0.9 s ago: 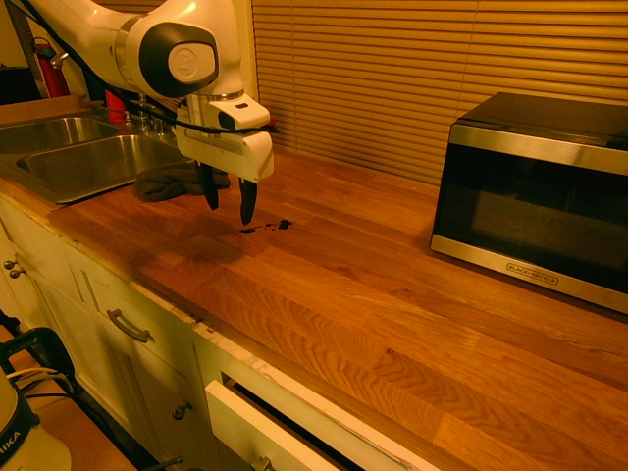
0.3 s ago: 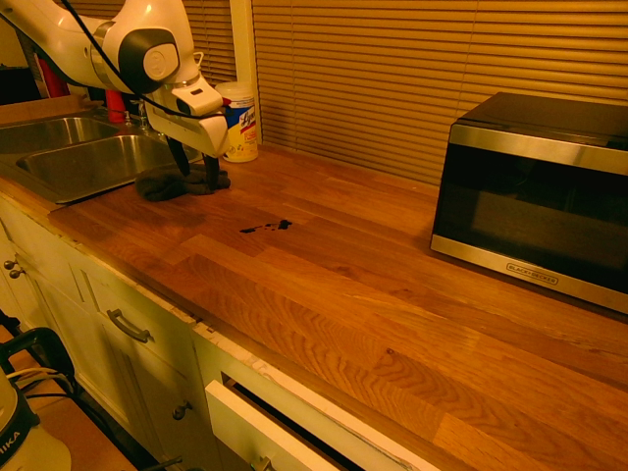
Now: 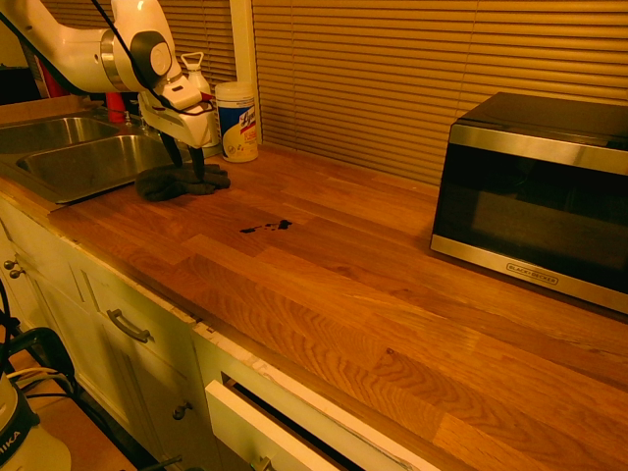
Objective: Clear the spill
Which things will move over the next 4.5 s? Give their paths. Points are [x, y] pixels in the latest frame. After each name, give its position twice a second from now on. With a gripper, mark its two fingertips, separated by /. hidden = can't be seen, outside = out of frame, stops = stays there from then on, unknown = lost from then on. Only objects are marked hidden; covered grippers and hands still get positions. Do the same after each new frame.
dark gray cloth: [182, 182] [182, 181] [182, 181] [184, 181] [215, 193] [251, 208] [291, 225] [277, 226] [236, 214] [194, 199]
robot gripper: [180, 169]/[200, 182] [178, 173]/[194, 183] [176, 178]/[188, 185] [182, 180]/[191, 185] [213, 189]/[222, 194] [250, 203]/[259, 209] [291, 221]/[300, 228] [273, 221]/[283, 227] [230, 209]/[240, 214] [187, 194]/[197, 199]

